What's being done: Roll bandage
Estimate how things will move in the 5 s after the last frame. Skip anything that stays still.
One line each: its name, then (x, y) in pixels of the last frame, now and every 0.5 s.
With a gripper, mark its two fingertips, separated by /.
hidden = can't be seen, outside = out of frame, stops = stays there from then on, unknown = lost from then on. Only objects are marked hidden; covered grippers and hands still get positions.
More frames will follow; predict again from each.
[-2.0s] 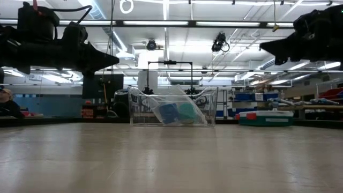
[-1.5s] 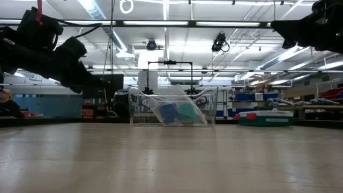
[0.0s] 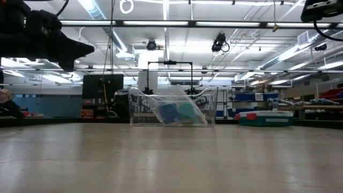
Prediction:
left gripper: (94, 50)/(93, 48) (89, 43)/(88, 41) stops

